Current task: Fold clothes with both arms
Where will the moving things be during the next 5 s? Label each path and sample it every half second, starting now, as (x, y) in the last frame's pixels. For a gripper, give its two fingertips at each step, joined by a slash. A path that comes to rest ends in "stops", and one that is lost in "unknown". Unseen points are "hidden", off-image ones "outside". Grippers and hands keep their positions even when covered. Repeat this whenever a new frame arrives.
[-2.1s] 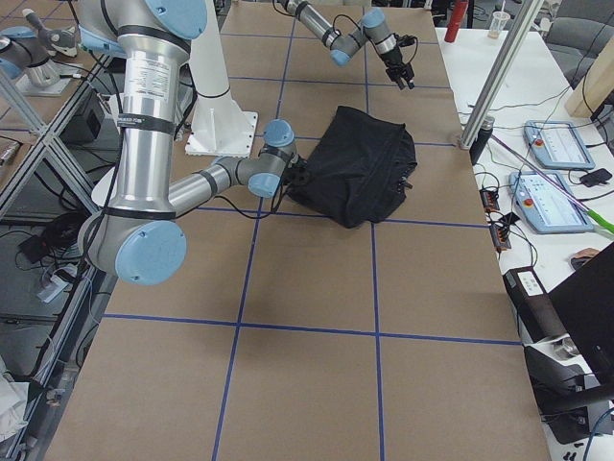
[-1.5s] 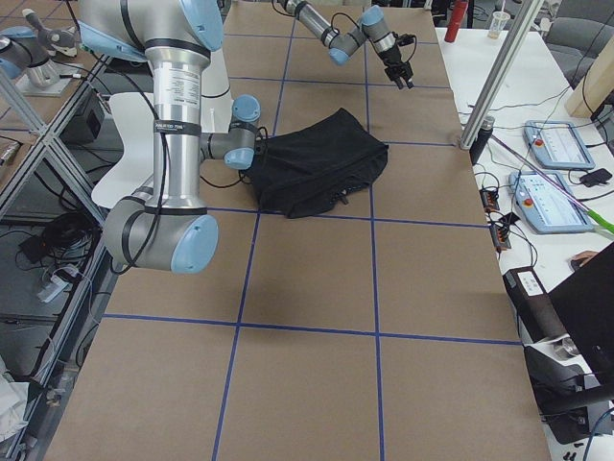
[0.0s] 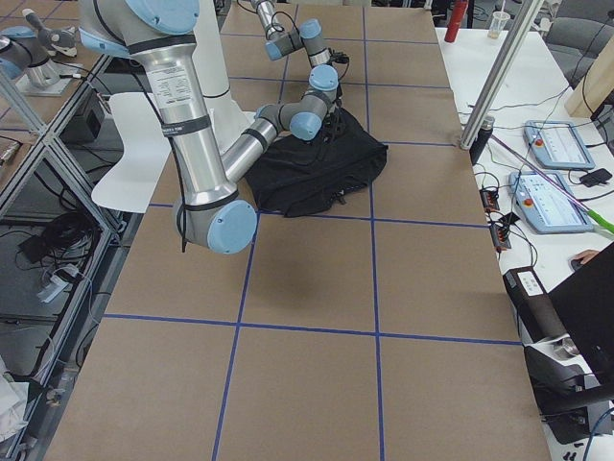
black garment: (319, 166) (319, 166) (319, 166) (319, 166) (328, 162) (336, 158) (344, 157) (351, 157) stops
robot's left gripper: (332, 103)/(339, 105) (330, 109)/(337, 113) (335, 109)/(341, 113) (341, 112)/(347, 115) (349, 112)/(349, 112) (375, 105)/(375, 105) (414, 111)/(414, 111) (426, 116)/(427, 117) (432, 96)/(437, 100) (412, 84)/(416, 88) (398, 78)/(402, 82)
robot's right gripper: (330, 132)/(310, 144) (332, 135)/(312, 146) (331, 135)/(311, 147) (330, 136)/(311, 148) (330, 137)/(310, 148) (331, 137)/(311, 148) (334, 136)/(314, 148) (341, 136)/(321, 148) (347, 122)/(329, 137) (313, 130)/(303, 146) (293, 143)/(293, 153)

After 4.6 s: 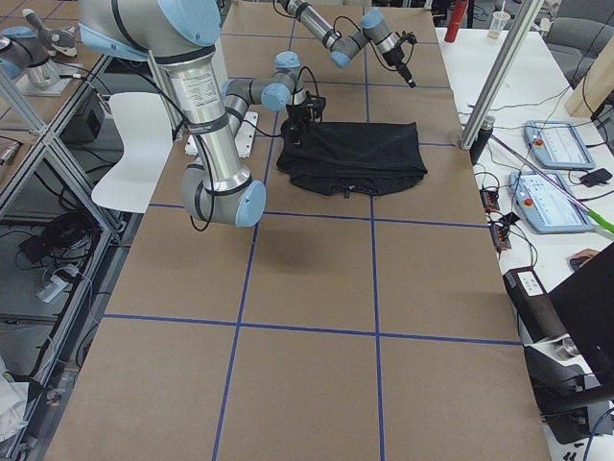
robot's left gripper: (409, 82)/(413, 87) (398, 78)/(401, 82) stops
robot's right gripper: (309, 132)/(301, 147) (292, 144)/(293, 153) (291, 151)/(293, 158) (292, 154)/(293, 158) (298, 153)/(298, 153) (292, 169)/(292, 169) (283, 177)/(283, 177) (290, 171)/(287, 181) (305, 165)/(302, 178) (339, 162)/(337, 175) (356, 174)/(358, 188)

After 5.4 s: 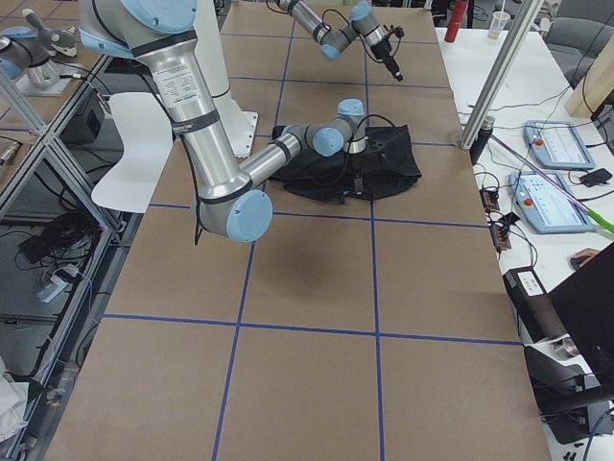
robot's left gripper: (396, 78)/(400, 80) (396, 78)/(400, 80) (396, 78)/(400, 81) (397, 78)/(400, 80) (396, 78)/(400, 80) (396, 78)/(401, 80) (396, 78)/(401, 80) (396, 78)/(401, 79) (370, 81)/(377, 77) (315, 99)/(323, 94) (283, 114)/(289, 114)
robot's right gripper: (356, 180)/(357, 195) (349, 159)/(336, 174) (325, 163)/(306, 176) (304, 173)/(284, 184) (293, 177)/(276, 186) (290, 180)/(277, 188) (284, 185)/(284, 185) (284, 181)/(283, 181) (276, 178)/(276, 178) (269, 173)/(269, 173) (269, 172)/(269, 172)

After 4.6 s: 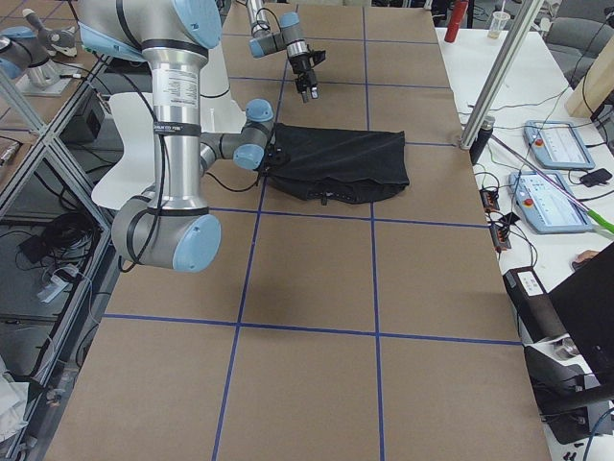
black garment: (337, 164) (337, 164) (337, 164) (337, 164) (337, 164) (337, 164) (338, 162) (339, 160) (345, 159) (355, 161) (365, 162)
robot's left gripper: (309, 102)/(316, 98) (280, 115)/(287, 115) (270, 121)/(276, 122) (271, 123)/(276, 124) (272, 125)/(276, 126) (276, 126)/(276, 126) (276, 112)/(276, 112) (276, 98)/(276, 98) (313, 93)/(313, 93) (356, 99)/(356, 99) (389, 109)/(392, 108)
robot's right gripper: (269, 173)/(268, 173) (269, 172)/(269, 172) (270, 172)/(270, 172) (270, 173)/(270, 173) (271, 173)/(271, 173) (271, 173)/(271, 173) (272, 173)/(272, 173) (275, 162)/(275, 162) (309, 155)/(308, 155) (356, 161)/(356, 161) (391, 176)/(388, 178)

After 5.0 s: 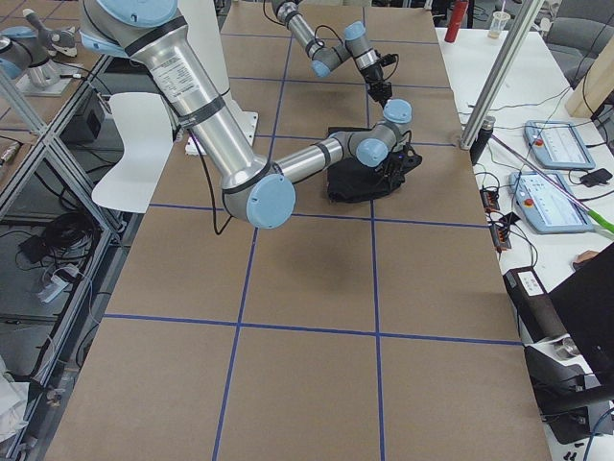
robot's left gripper: (388, 109)/(391, 109) (400, 98)/(411, 96) (401, 70)/(405, 73) (389, 19)/(381, 29) outside/(358, 4) outside outside outside outside stops
robot's right gripper: (391, 176)/(387, 178) (414, 165)/(398, 177) (424, 182)/(414, 201) (405, 229)/(411, 253) (358, 257)/(364, 285) (347, 267)/(354, 296) (345, 265)/(351, 294) (341, 266)/(347, 295) (338, 265)/(342, 295) stops

